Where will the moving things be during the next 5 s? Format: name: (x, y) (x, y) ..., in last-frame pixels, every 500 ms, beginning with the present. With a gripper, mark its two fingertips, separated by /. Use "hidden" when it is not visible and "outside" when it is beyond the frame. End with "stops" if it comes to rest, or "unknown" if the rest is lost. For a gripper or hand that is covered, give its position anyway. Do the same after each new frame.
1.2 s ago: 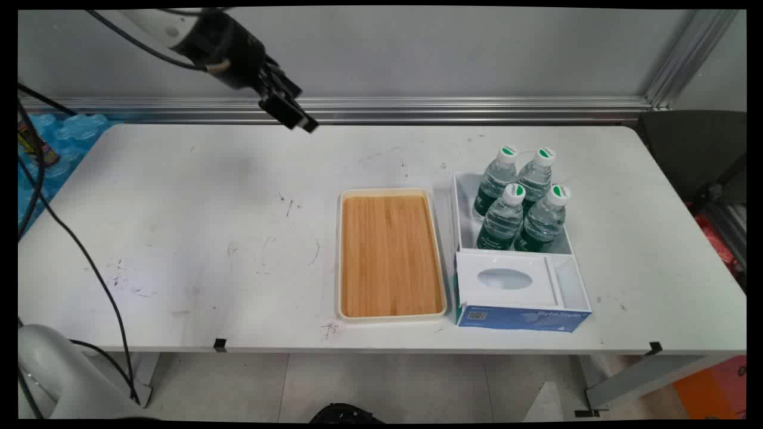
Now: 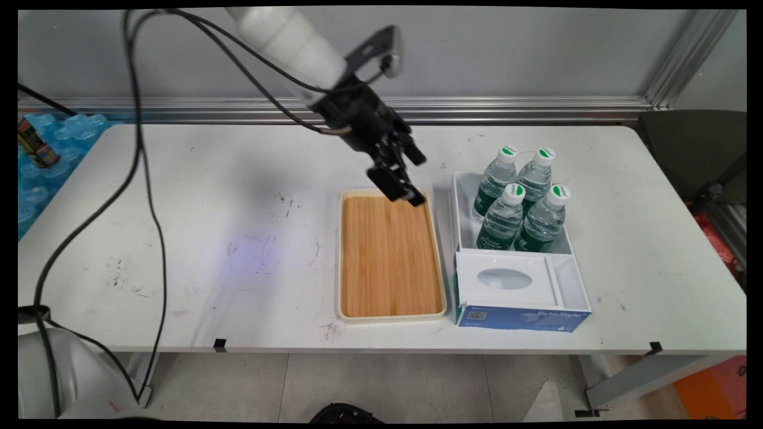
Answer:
water bottle with green label: (501, 223) (501, 223) (501, 223) (501, 221) (501, 215) (502, 208) (497, 191) (463, 157) (417, 139) (398, 146) (401, 162)
black robot gripper: (420, 201)/(421, 161) (453, 218)/(456, 177) (476, 229)/(481, 189) (494, 237)/(501, 197) (498, 228)/(500, 194) (502, 220)/(499, 191) (500, 200)/(494, 176) (467, 165)/(463, 142) (421, 148)/(417, 125) (401, 154)/(399, 132) (403, 170)/(401, 148)

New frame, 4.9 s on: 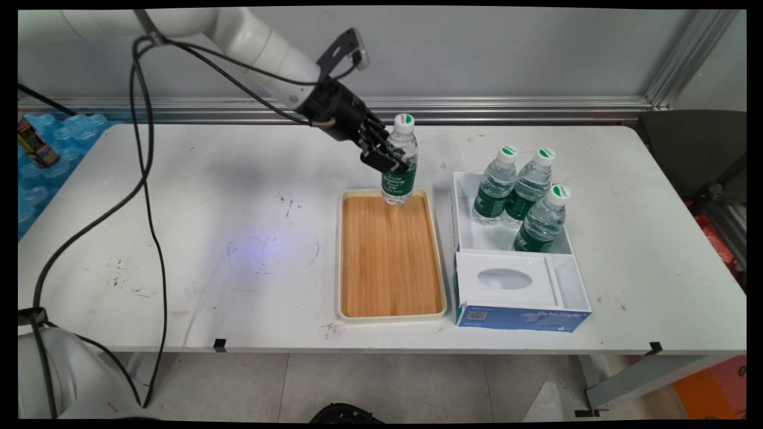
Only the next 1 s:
water bottle with green label: (401, 161) (404, 172) (408, 182)
black robot gripper: (403, 168)/(401, 147) (407, 180)/(404, 159) (410, 191)/(408, 170)

